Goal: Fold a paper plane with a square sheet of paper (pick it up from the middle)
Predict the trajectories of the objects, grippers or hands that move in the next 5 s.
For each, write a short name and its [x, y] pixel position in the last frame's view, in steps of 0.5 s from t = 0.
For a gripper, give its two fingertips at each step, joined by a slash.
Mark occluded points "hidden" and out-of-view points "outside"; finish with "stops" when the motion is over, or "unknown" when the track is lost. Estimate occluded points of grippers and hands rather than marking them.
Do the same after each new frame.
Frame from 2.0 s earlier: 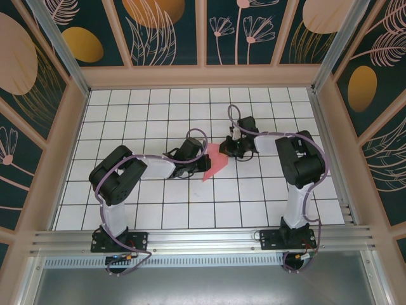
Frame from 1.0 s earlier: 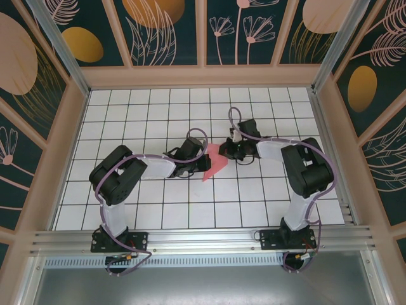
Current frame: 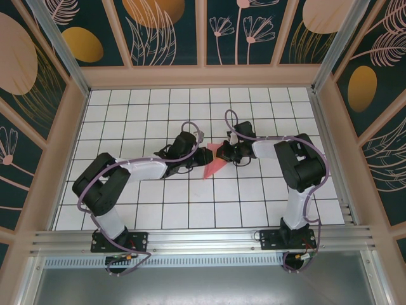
robot's left gripper: [211, 156]/[213, 156] [213, 166]/[215, 166] [210, 167]/[211, 167] [209, 168]/[210, 168] [208, 168]/[209, 168] [208, 169]/[208, 168] [207, 170]/[208, 170] [209, 170]/[212, 170] [206, 173]/[208, 173] [205, 174]/[207, 174] [203, 175]/[204, 175]

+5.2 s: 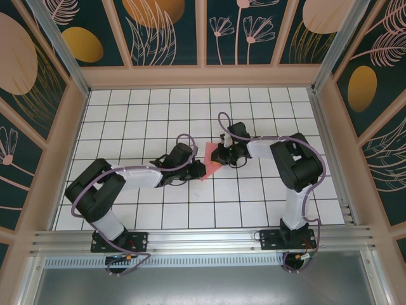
robot's right gripper: [211, 161]/[212, 161] [211, 160]/[212, 161] [211, 160]/[212, 161] [211, 160]/[212, 161] [211, 160]/[212, 161] [211, 160]/[212, 160] [208, 166]/[208, 166] [206, 168]/[206, 168] [213, 157]/[214, 157] [224, 139]/[224, 139] [215, 153]/[215, 153]

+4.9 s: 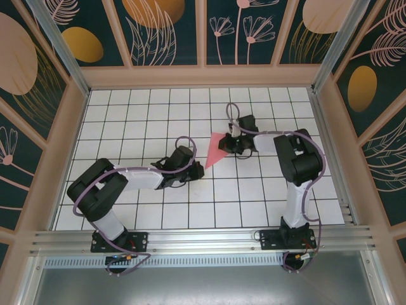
pink folded paper: [218, 147] [210, 161] [211, 161] [211, 161] [211, 161] [210, 161] [210, 161] [210, 161] [209, 156] [211, 140] [208, 139]
robot's left gripper: [202, 172]/[203, 172] [205, 169]/[206, 169] [205, 170]/[205, 170] [205, 170]/[205, 170] [205, 170]/[206, 170] [194, 157]/[205, 154] [188, 162]/[200, 157] [189, 162]/[200, 157] [185, 164]/[196, 158] [192, 153]/[202, 146] [201, 149]/[204, 145]
robot's right gripper: [219, 147]/[219, 147] [211, 161]/[211, 161] [211, 159]/[211, 159] [218, 147]/[219, 148] [226, 135]/[228, 136] [216, 149]/[223, 152] [210, 155]/[216, 158] [206, 155]/[211, 158] [205, 160]/[206, 160] [209, 138]/[209, 138] [206, 136]/[206, 136]

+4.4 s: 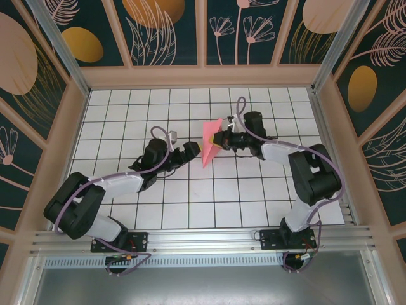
pink folded paper: [211, 140] [209, 139] [206, 139] [182, 139] [180, 146] [182, 149] [183, 149] [185, 150] [198, 148] [205, 146] [204, 146]
robot's left gripper: [189, 156]/[200, 148] [200, 151]/[205, 146] [202, 147]/[202, 147] [180, 142]/[180, 142] [175, 152]/[178, 152] [182, 152]/[193, 150] [155, 154]/[166, 149] [155, 155]/[166, 149] [160, 153]/[170, 148] [164, 151]/[173, 145] [166, 151]/[175, 146]
robot's right gripper: [210, 141]/[210, 141] [206, 136]/[206, 136] [207, 137]/[209, 141] [219, 132]/[230, 137] [226, 137]/[238, 143] [224, 146]/[233, 150] [184, 157]/[189, 158] [182, 165]/[185, 166] [207, 154]/[210, 154] [202, 158]/[204, 159] [206, 161]/[207, 162]

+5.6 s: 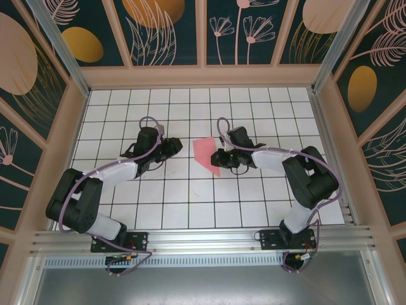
pink folded paper: [206, 154] [202, 152] [199, 152] [198, 152] [198, 153] [197, 154] [199, 155] [199, 156] [197, 155] [196, 157] [196, 159]
robot's left gripper: [175, 148]/[181, 144] [177, 152]/[183, 148] [177, 158]/[183, 154] [185, 164]/[191, 159] [188, 161]/[195, 156] [187, 162]/[193, 157] [194, 157]/[195, 156] [193, 158]/[193, 157] [192, 156]/[193, 156] [192, 157]/[192, 157] [187, 159]/[192, 155]
robot's right gripper: [211, 162]/[214, 163] [213, 157]/[216, 159] [207, 157]/[210, 156] [207, 157]/[209, 157] [207, 157]/[209, 157] [206, 158]/[209, 158] [205, 161]/[210, 160] [208, 159]/[216, 157] [198, 170]/[204, 163] [198, 167]/[202, 162] [198, 166]/[199, 164]

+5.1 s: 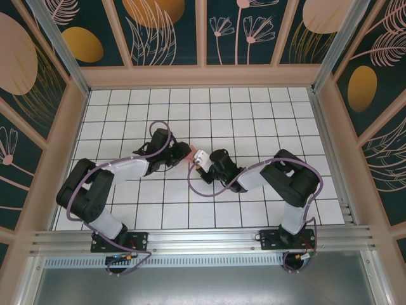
robot's left gripper: [184, 155]/[189, 150] [175, 154]/[181, 149] [184, 159]/[187, 157] [187, 161]/[190, 158] [188, 159]/[190, 158] [190, 162]/[192, 161] [193, 164]/[194, 163] stops

